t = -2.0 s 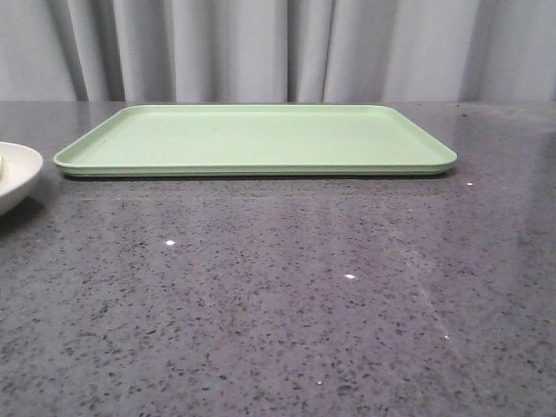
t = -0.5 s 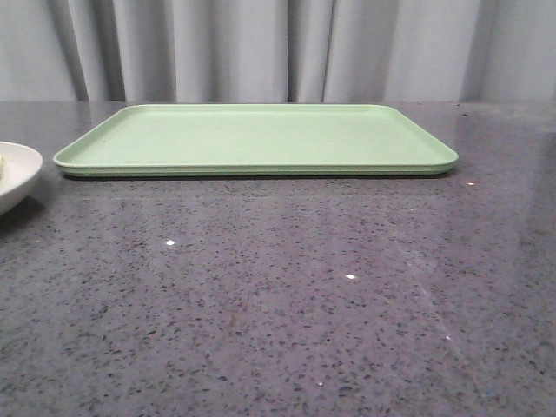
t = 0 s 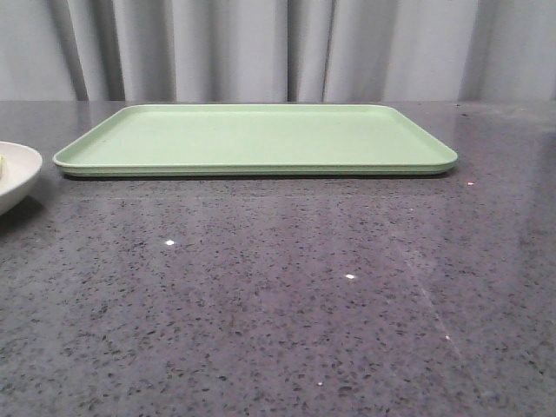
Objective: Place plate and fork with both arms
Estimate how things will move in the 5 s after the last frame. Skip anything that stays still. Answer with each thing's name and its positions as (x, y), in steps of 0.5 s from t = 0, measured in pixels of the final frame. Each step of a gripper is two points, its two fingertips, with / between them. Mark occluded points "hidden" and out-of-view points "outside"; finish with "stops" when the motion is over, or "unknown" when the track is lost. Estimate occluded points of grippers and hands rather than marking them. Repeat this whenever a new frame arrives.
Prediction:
pale pink plate: (17, 176) (17, 176) (17, 176) (17, 176) (17, 176) (17, 176) (16, 176) (14, 173) (18, 177) (36, 144) (93, 82)
yellow plastic fork: (1, 164) (1, 164) (1, 164) (1, 164) (1, 164) (1, 164) (1, 164) hidden (2, 164) (18, 136) (97, 91)

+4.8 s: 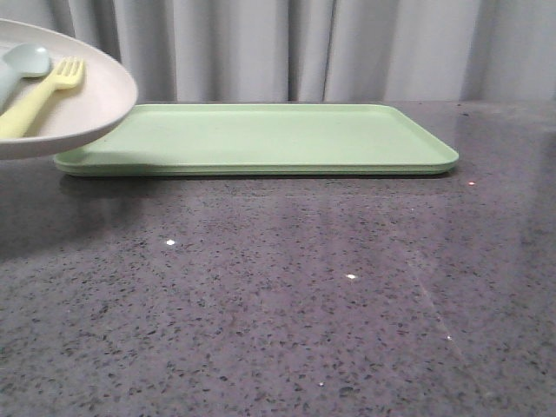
pale pink plate: (56, 89) (150, 71) (223, 89) (252, 111) (254, 125) (256, 130) stops
yellow plastic fork: (39, 99) (185, 79) (260, 96) (285, 116) (285, 125) stops
light blue spoon: (17, 74) (158, 69) (234, 90) (260, 112) (260, 123) stops
robot's left gripper: outside (41, 39)/(44, 38) (161, 78)/(164, 77) (169, 96)/(171, 95) (168, 104)/(175, 102) (152, 94)/(177, 87) (71, 39)/(101, 34) outside outside stops
robot's right gripper: outside outside outside outside outside outside outside outside outside (299, 38)/(340, 41) (280, 89)/(319, 90)

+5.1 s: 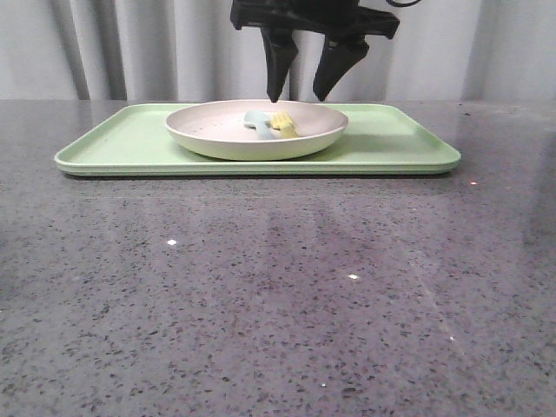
yellow plastic fork: (286, 127) (287, 127) (288, 127) (288, 126) (291, 124) (303, 116) (348, 86) (394, 56) (386, 88) (382, 117) (380, 125)
robot's right gripper: (279, 92)/(317, 94) (279, 121)/(316, 121) (279, 133)/(315, 133) (281, 134)/(313, 133) (293, 135)/(301, 135) (292, 122)/(300, 122) (318, 73)/(326, 73) (399, 41)/(407, 42) (383, 93)/(391, 93) (381, 120)/(388, 120) (379, 127)/(389, 128)

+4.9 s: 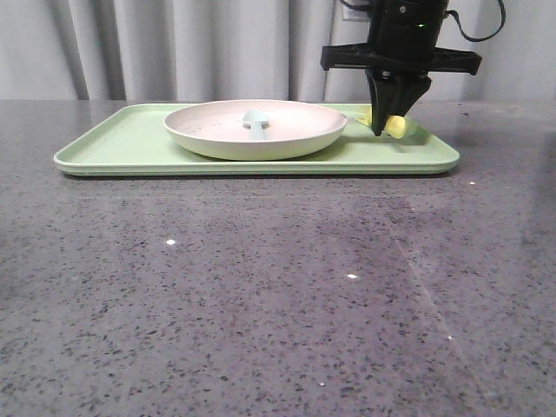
yellow plastic fork: (381, 123) (375, 136) stops
robot's right gripper: (380, 128)/(388, 128) (374, 127)/(394, 128) (382, 66)/(402, 68) outside outside outside stops

